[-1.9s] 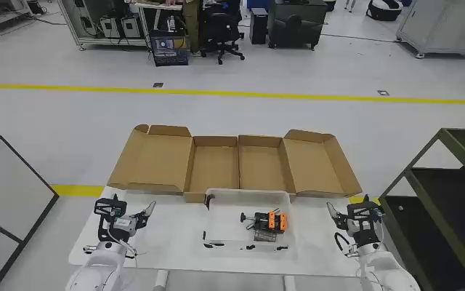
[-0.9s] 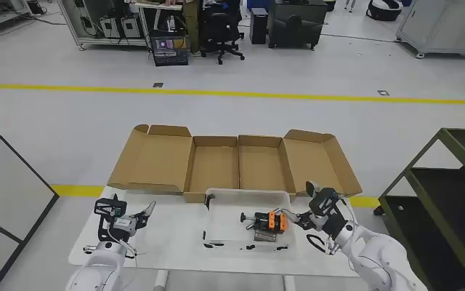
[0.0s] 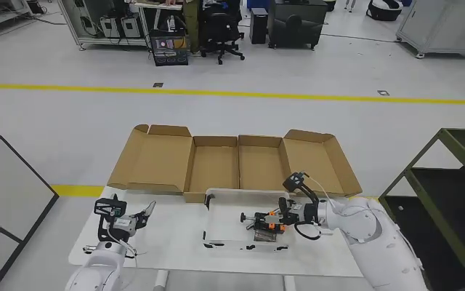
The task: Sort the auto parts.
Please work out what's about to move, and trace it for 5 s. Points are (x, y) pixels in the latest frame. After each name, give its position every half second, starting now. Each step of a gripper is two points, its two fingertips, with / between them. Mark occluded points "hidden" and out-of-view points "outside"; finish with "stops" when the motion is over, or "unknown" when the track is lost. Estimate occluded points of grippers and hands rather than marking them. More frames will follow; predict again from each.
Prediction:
black and orange clamp: (266, 222) (261, 223) (256, 224) (252, 225) (251, 227) (251, 228) (251, 228) (251, 228) (248, 225) (262, 210) (269, 220)
right gripper: (264, 219)/(275, 210) (256, 215)/(267, 207) (248, 210)/(258, 205) (247, 211)/(256, 207) (248, 216)/(256, 212) (248, 222)/(256, 216) (249, 231)/(257, 220) (249, 234)/(259, 220) (248, 230)/(257, 217) (266, 195)/(273, 189) (272, 176)/(276, 172)

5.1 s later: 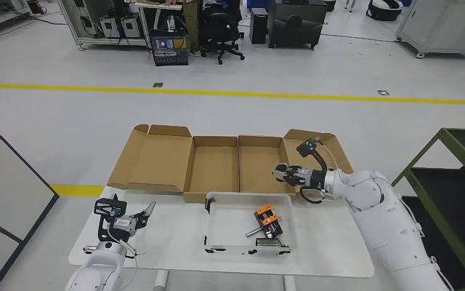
black and orange clamp: (270, 223) (270, 223) (270, 223) (270, 220) (267, 216) (266, 206) (272, 185) (278, 163) (279, 150) (273, 151) (267, 159)
hollow metal cylinder: (267, 244) (267, 244) (268, 243) (268, 241) (267, 238) (264, 237) (260, 233) (256, 230) stops
thin metal rod: (264, 227) (264, 227) (264, 227) (264, 225) (264, 222) (264, 222) (262, 219) (261, 216) stops
right gripper: (272, 173)/(276, 170) (257, 216)/(262, 209) (258, 218)/(264, 209) (255, 220)/(263, 209) (251, 215)/(261, 205) (254, 200)/(263, 192) (265, 175)/(273, 169) (276, 151)/(283, 147) (281, 136)/(287, 134) (276, 136)/(282, 139) (272, 142)/(278, 148)

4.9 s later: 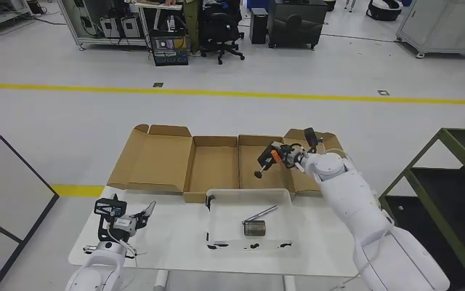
right gripper: (272, 144)/(278, 146) (273, 135)/(280, 156) (262, 140)/(270, 145) (252, 148)/(262, 143) (244, 174)/(256, 166) (239, 208)/(254, 197) (240, 214)/(253, 206) (237, 223)/(250, 215) (241, 224)/(251, 217) (240, 226)/(249, 218) (242, 221)/(251, 213)

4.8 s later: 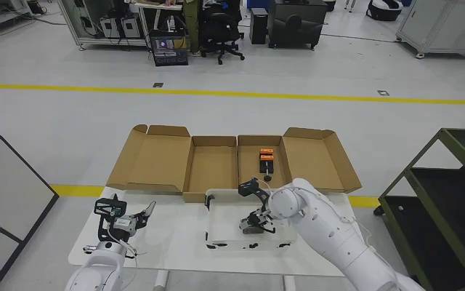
hollow metal cylinder: (253, 227) (248, 220) (242, 214) (240, 220) (239, 230) (238, 234) stops
right gripper: (240, 227)/(248, 219) (246, 213)/(254, 205) (252, 199)/(259, 191) (249, 205)/(257, 197) (243, 218)/(252, 210) (239, 227)/(248, 218) (236, 232)/(244, 222) stops

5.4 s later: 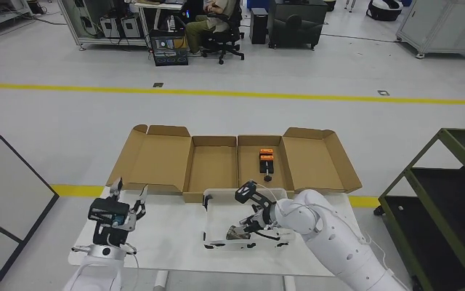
hollow metal cylinder: (238, 234) (237, 231) (233, 226) (231, 225) (231, 224) (231, 224) (232, 225) (232, 226) (232, 222) (224, 221) (232, 219)
white plastic tray: (248, 219) (247, 216) (243, 212) (242, 210) (242, 211) (241, 212) stops
left gripper: (121, 178)/(147, 185) (150, 160)/(190, 179) (147, 160)/(186, 178) stops
right gripper: (235, 231)/(243, 222) (231, 240)/(241, 221) (225, 238)/(238, 217) (226, 230)/(239, 215) (231, 222)/(242, 213) (229, 226)/(238, 215) (226, 229)/(234, 218) (228, 232)/(236, 220) (227, 231)/(234, 217) (219, 223)/(227, 212) (226, 220)/(235, 211)

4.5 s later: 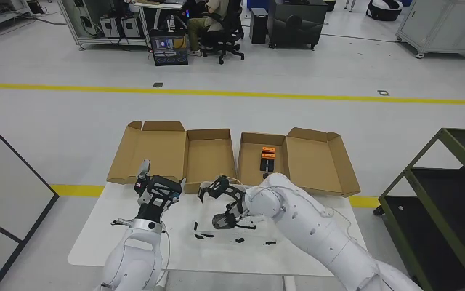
hollow metal cylinder: (224, 221) (232, 219) (240, 216) (237, 217) (235, 219) (235, 221) (235, 221) (235, 221) (236, 221) (232, 218) (237, 196)
right gripper: (219, 223)/(227, 212) (226, 220)/(235, 211) (234, 217)/(243, 209) (230, 216)/(239, 209) (226, 214)/(235, 210) (224, 212)/(234, 210) (228, 212)/(236, 209) (236, 216)/(242, 212) (236, 217)/(242, 214) (231, 214)/(237, 212) (237, 194)/(243, 191)

